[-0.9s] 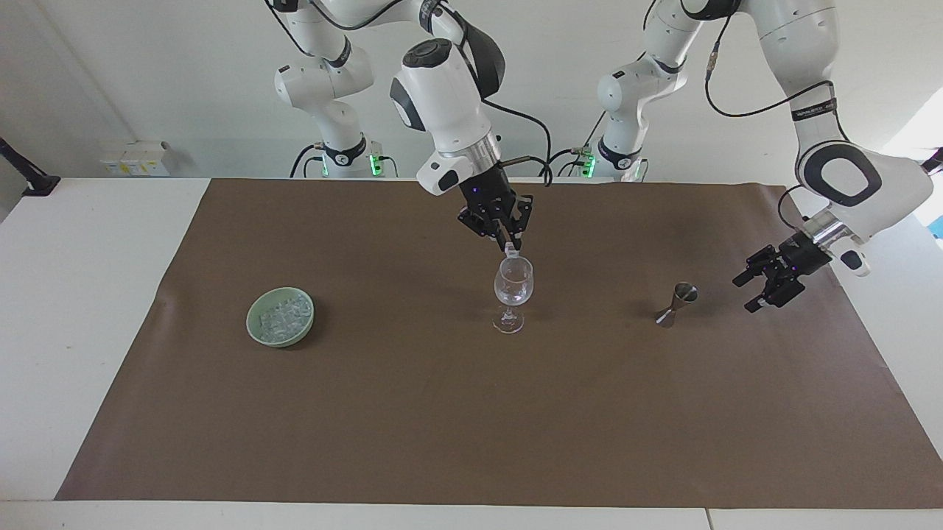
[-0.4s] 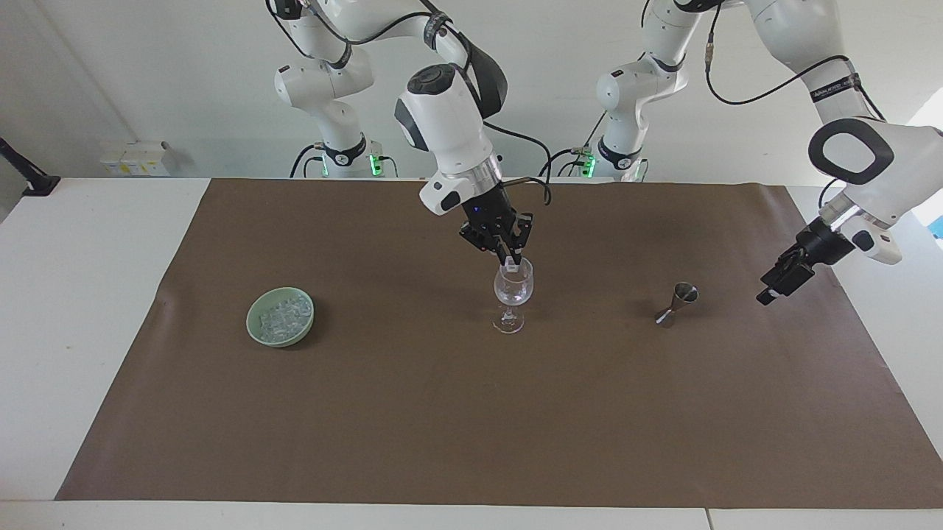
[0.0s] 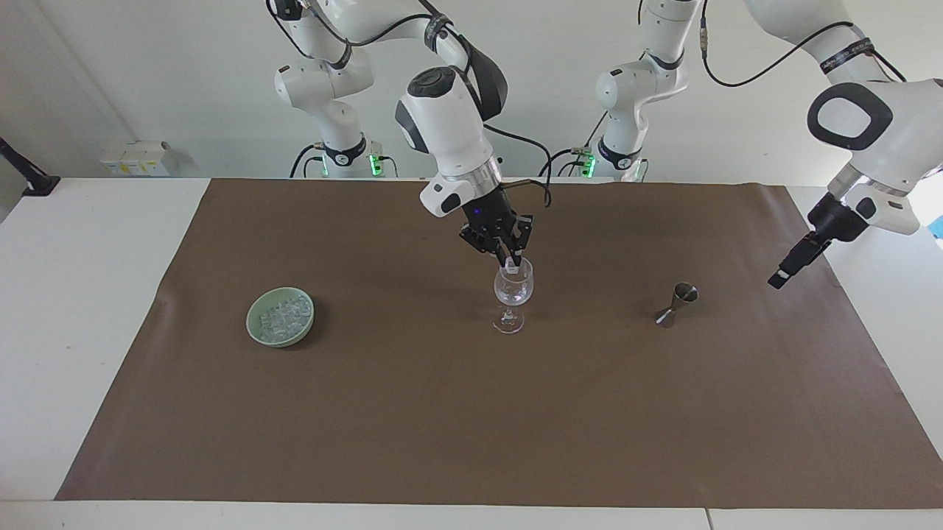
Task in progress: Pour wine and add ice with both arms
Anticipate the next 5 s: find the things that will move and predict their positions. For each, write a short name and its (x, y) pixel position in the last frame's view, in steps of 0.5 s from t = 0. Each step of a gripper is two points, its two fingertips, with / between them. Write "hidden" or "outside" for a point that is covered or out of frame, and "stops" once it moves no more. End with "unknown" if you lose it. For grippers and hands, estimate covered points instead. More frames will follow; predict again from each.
clear ice cube: (511, 265) (512, 281) (513, 293) stops
robot's left gripper: (776, 285)/(792, 271) (760, 252)/(792, 242) (740, 224)/(785, 219) (731, 208)/(783, 204) (727, 190)/(778, 188) (723, 185)/(773, 184) (722, 185)/(772, 183) (715, 189)/(765, 189) stops
robot's right gripper: (506, 265)/(517, 264) (496, 266)/(519, 265) (432, 288)/(470, 289) (341, 298)/(385, 301) (286, 247)/(333, 251) (254, 202)/(303, 208) (249, 207)/(298, 212) stops

